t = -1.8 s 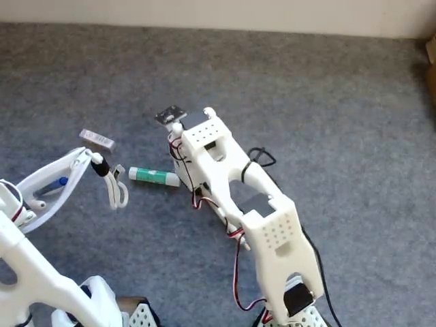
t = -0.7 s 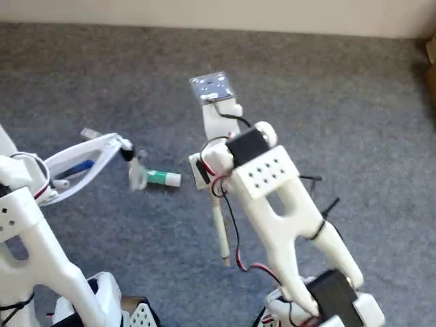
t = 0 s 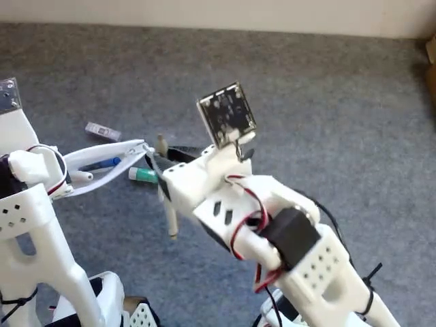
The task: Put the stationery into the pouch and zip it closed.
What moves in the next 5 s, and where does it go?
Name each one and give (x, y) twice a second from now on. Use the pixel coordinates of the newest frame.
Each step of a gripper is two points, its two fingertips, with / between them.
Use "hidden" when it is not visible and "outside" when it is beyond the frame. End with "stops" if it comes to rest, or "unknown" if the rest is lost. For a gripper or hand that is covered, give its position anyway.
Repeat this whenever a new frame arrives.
white mesh zipper pouch: (99, 168) (99, 168) (99, 170) (99, 170) (99, 170) (99, 170) (83, 172) (39, 182) (12, 192) stops
white pen with beige ends: (167, 188) (107, 185) (79, 151) (88, 146) (94, 143) (95, 169) (78, 175) (53, 185) hidden hidden hidden
left gripper: (63, 175)/(67, 179) (63, 175)/(67, 179) (64, 176)/(68, 181) (64, 176)/(68, 181) (64, 176)/(68, 181) (64, 176)/(68, 181) (46, 182)/(50, 186) (19, 189)/(23, 193) outside outside outside
right gripper: (148, 151)/(166, 148) (93, 154)/(110, 145) (74, 121)/(95, 110) (78, 117)/(96, 107) (81, 114)/(97, 105) (92, 128)/(116, 106) (92, 128)/(116, 106) (95, 129)/(119, 108) (99, 133)/(121, 114) (97, 139)/(116, 121) (98, 142)/(114, 124)

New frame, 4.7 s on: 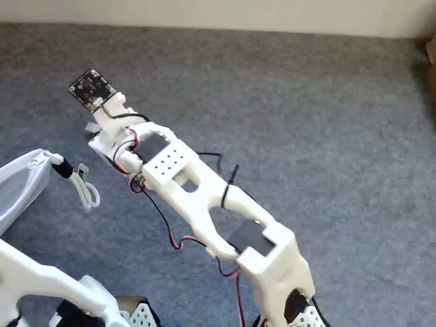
white mesh zipper pouch: (10, 193) (10, 193) (10, 193) (10, 193) (10, 193) (10, 193) (10, 193) (36, 182) (69, 167) (72, 174) (72, 174)
small lilac box with barcode: (103, 132) hidden hidden hidden hidden (111, 143) (121, 146) hidden hidden hidden hidden
right gripper: (97, 142)/(114, 124) (98, 142)/(114, 124) (100, 143)/(114, 125) (101, 142)/(113, 126) (102, 141)/(111, 129) (110, 148)/(117, 138) (120, 154)/(128, 143) (143, 166)/(152, 157) (170, 181)/(178, 172) (203, 209)/(212, 201) (205, 215)/(214, 208)

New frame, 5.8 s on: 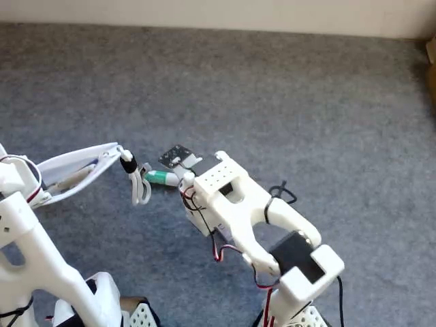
small lilac box with barcode: (217, 226) (216, 222) (215, 218) (218, 218) hidden (134, 187) (89, 170) (77, 162) (64, 175) (61, 172) (61, 173)
right gripper: (208, 225)/(218, 218) (207, 221)/(217, 214) (206, 218)/(216, 210) (205, 214)/(215, 205) (183, 202)/(195, 191) (123, 193)/(138, 178) (73, 174)/(91, 156) (59, 164)/(76, 145) (45, 177)/(62, 158) (44, 173)/(58, 156) (46, 172)/(61, 152)

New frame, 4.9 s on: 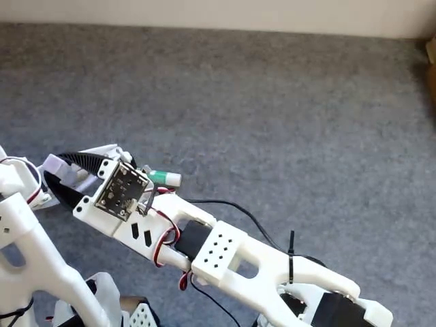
white mesh zipper pouch: (73, 175) (73, 177) (74, 180) (56, 184) (40, 189) (32, 192) (29, 193) stops
small lilac box with barcode: (61, 171) (60, 183) (59, 184) (45, 189) (33, 193) (27, 196) (24, 197) stops
left gripper: (37, 187)/(41, 191) (37, 187)/(41, 191) (37, 189)/(42, 193) (21, 196)/(25, 200) (8, 202)/(12, 206) (3, 205)/(7, 209) (2, 206)/(6, 210) stops
right gripper: (44, 171)/(58, 155) (54, 176)/(75, 142) (69, 172)/(90, 138) (96, 154)/(118, 125) (116, 148)/(139, 124) (127, 161)/(149, 140) (138, 174)/(158, 154) (149, 187)/(166, 168) (148, 186)/(163, 168) (148, 185)/(159, 170) (152, 182)/(159, 170)

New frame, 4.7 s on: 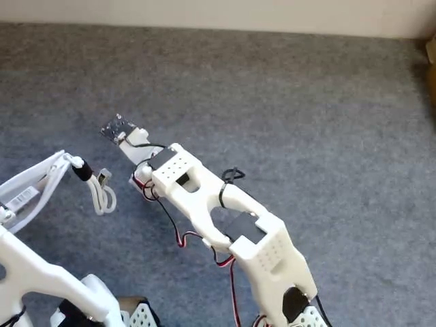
white mesh zipper pouch: (26, 193) (26, 193) (42, 181) (77, 172) (111, 163) (139, 156) (139, 156) (139, 155) (139, 151) (126, 142) (120, 140)
white pen with beige ends: hidden hidden (42, 186) (77, 177) (112, 168) (140, 161) (140, 161) (140, 160) hidden hidden hidden
small lilac box with barcode: (22, 199) (22, 199) (29, 193) (62, 181) (95, 168) (122, 159) (122, 159) (122, 158) (123, 158) (113, 150) hidden
green and white glue stick: hidden hidden (170, 174) (198, 159) (227, 144) (258, 127) (298, 102) (256, 57) (181, 59) (141, 70) (108, 86)
left gripper: (1, 207)/(4, 211) (1, 207)/(4, 211) (10, 196)/(14, 200) (41, 182)/(45, 186) (72, 169)/(75, 173) (97, 158)/(99, 163) (97, 158)/(99, 163) (97, 157)/(99, 162) (98, 150)/(101, 154) (88, 137)/(92, 141) (83, 135)/(87, 140)
right gripper: (149, 183)/(156, 171) (154, 181)/(161, 169) (167, 181)/(175, 169) (190, 164)/(206, 154) (213, 146)/(237, 138) (239, 126)/(272, 120) (277, 95)/(319, 92) (235, 49)/(277, 44) (163, 52)/(198, 46) (124, 66)/(155, 57) (93, 85)/(117, 76)

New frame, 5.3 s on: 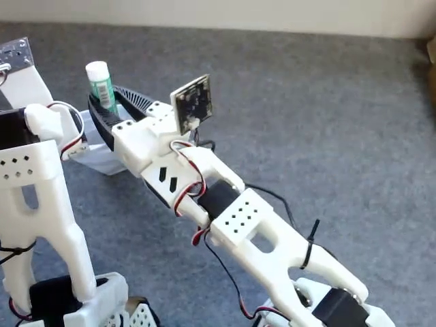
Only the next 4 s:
white mesh zipper pouch: (117, 139) (117, 139) (117, 139) (117, 139) (117, 139) (117, 139) (113, 147) stops
green and white glue stick: (104, 96) hidden hidden hidden hidden hidden (123, 142) stops
left gripper: (79, 136)/(82, 140) (80, 136)/(83, 140) (80, 136)/(84, 140) (80, 136)/(83, 141) (79, 137)/(82, 142) (78, 138)/(81, 142) (72, 145)/(76, 150) (72, 145)/(76, 150) (73, 149)/(76, 153)
right gripper: (90, 95)/(112, 86) (86, 101)/(110, 84) (85, 104)/(110, 84) (100, 114)/(125, 93) (137, 138)/(162, 114) (174, 161)/(199, 135) (174, 183)/(196, 163) (168, 173)/(188, 154) (165, 164)/(186, 146)

